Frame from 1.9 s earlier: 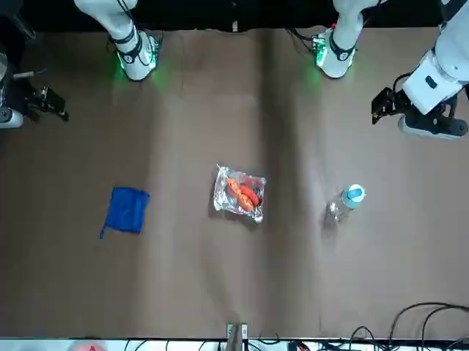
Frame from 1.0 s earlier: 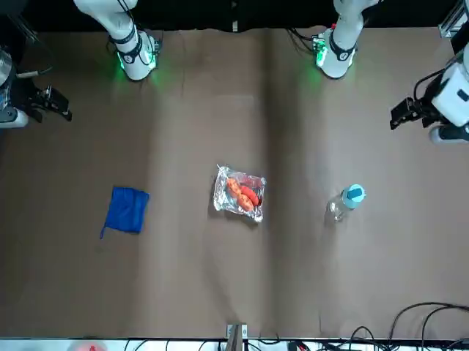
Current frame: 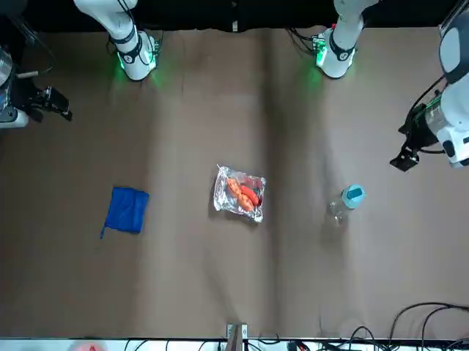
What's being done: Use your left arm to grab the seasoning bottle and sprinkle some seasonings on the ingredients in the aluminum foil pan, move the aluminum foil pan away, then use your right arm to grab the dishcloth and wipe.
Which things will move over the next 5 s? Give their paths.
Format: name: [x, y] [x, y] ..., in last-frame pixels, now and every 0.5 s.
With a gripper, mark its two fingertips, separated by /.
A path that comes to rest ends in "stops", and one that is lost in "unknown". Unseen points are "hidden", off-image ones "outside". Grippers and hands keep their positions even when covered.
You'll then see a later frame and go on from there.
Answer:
right gripper: [391, 162]/[404, 170] [382, 167]/[394, 186] [374, 172]/[384, 202] [367, 176]/[375, 209] [360, 180]/[368, 211] [356, 181]/[364, 210] [354, 181]/[361, 208] [352, 184]/[359, 206] stops

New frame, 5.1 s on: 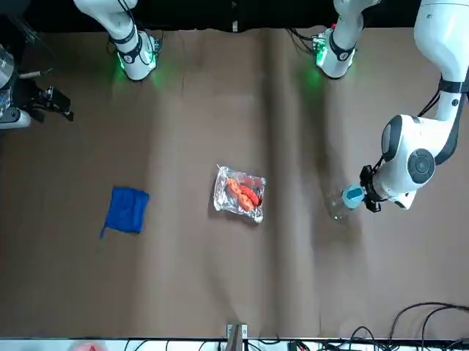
clear seasoning bottle with blue lid: [346, 203] [346, 203] [346, 203] [346, 203] [347, 205] [329, 190] [311, 176] [297, 170] [290, 179] [283, 189] [279, 196]
right gripper: [352, 186]/[358, 205] [352, 186]/[358, 205] [352, 187]/[358, 206] [352, 187]/[358, 206] [353, 188]/[359, 207] [329, 176]/[340, 190] [306, 165]/[321, 173] [288, 161]/[305, 165] [280, 174]/[298, 171] [272, 187]/[291, 177] [267, 195]/[287, 182]

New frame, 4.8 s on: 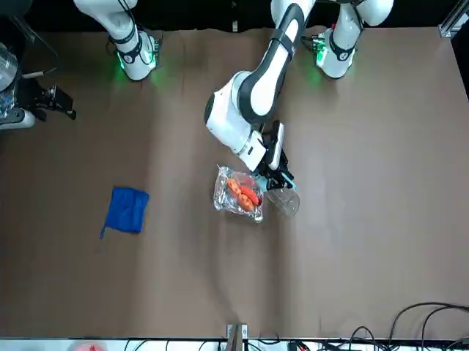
clear seasoning bottle with blue lid: [278, 195] [279, 198] [280, 200] [279, 188] [289, 165] [301, 145] [329, 173] [335, 189] [334, 196] stops
left gripper: [75, 119]/[73, 114] [75, 119]/[73, 114] [75, 119]/[73, 114] [77, 121]/[74, 116] [86, 131]/[84, 125] [95, 141]/[94, 135] [105, 168]/[105, 161] [118, 190]/[117, 184] [128, 207]/[127, 201] [134, 213]/[134, 206] [137, 214]/[137, 202]
right gripper: [267, 195]/[287, 181] [267, 196]/[287, 184] [267, 197]/[287, 185] [267, 184]/[286, 176] [284, 157]/[295, 163] [302, 133]/[306, 152] [331, 161]/[339, 181] [339, 177]/[344, 197] [338, 184]/[344, 203] [336, 183]/[341, 203] [337, 180]/[342, 205]

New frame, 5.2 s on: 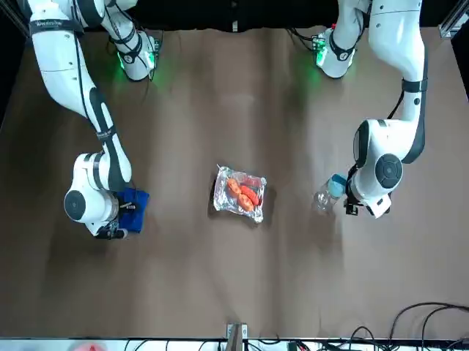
aluminum foil pan with food: [240, 194] [240, 194] [240, 194] [240, 194] [240, 194] [240, 194] [239, 194] [239, 198] [238, 192] [236, 171] [235, 142]
blue dishcloth: [127, 210] [127, 209] [126, 209] [126, 209] [122, 208] [122, 208] [122, 208] [122, 208] [121, 208] [123, 205] [137, 196]
left gripper: [138, 214]/[138, 200] [136, 209]/[136, 204] [135, 208]/[135, 204] [134, 208]/[134, 204] [129, 208]/[129, 205] [129, 208]/[129, 205] [129, 208]/[129, 205] [129, 208]/[129, 205] [129, 208]/[129, 204] [130, 205]/[130, 202] [143, 197]/[143, 193]
right gripper: [339, 178]/[344, 206] [354, 172]/[353, 205] [357, 173]/[367, 182] [304, 171]/[310, 177] [275, 172]/[278, 179] [259, 190]/[263, 200] [255, 196]/[259, 202] [254, 197]/[257, 201] [251, 190]/[255, 194] [250, 174]/[253, 178] [247, 149]/[251, 153]

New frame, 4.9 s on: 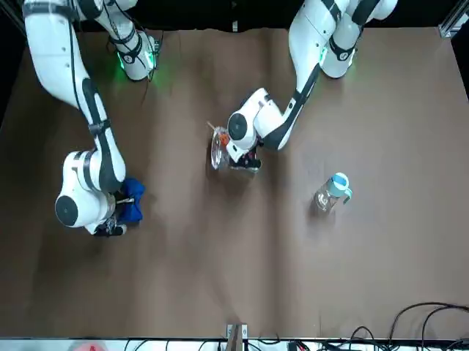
aluminum foil pan with food: [235, 150] [233, 123] stops
blue dishcloth: [128, 201] [161, 181] [192, 174] [206, 189] [223, 190] [237, 188] [228, 188] [223, 191] [233, 189] [227, 190] [209, 195]
left gripper: [134, 202]/[134, 198] [168, 184]/[169, 180] [197, 176]/[199, 172] [211, 190]/[212, 186] [228, 190]/[230, 187] [242, 187]/[244, 184] [234, 188]/[236, 185] [230, 192]/[231, 189] [239, 188]/[241, 185] [234, 191]/[236, 188] [215, 202]/[218, 199]
right gripper: [248, 156]/[251, 159] [246, 133]/[249, 137] [246, 130]/[250, 136] [247, 133]/[252, 142] [274, 146]/[277, 154] [308, 153]/[311, 159] [347, 137]/[349, 144] [361, 122]/[362, 129] [359, 118]/[361, 125] [362, 120]/[363, 126] [367, 123]/[368, 130]

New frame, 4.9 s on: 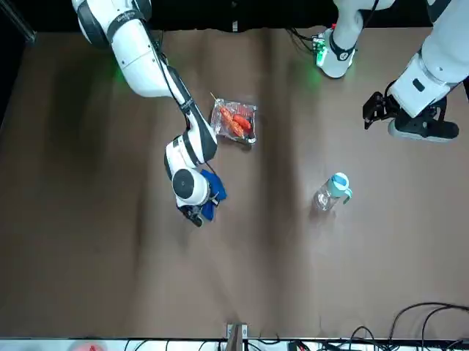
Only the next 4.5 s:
blue dishcloth: [209, 195] [210, 197] [163, 203] [133, 210] [116, 217] [116, 220] [121, 219] stops
left gripper: [215, 201]/[218, 198] [215, 205]/[218, 202] [168, 211]/[169, 207] [139, 215]/[140, 211] [125, 218]/[125, 214] [125, 219]/[125, 215] [132, 222]/[132, 216] [121, 210]/[120, 203] [100, 173]/[100, 167] [91, 154]/[89, 149]

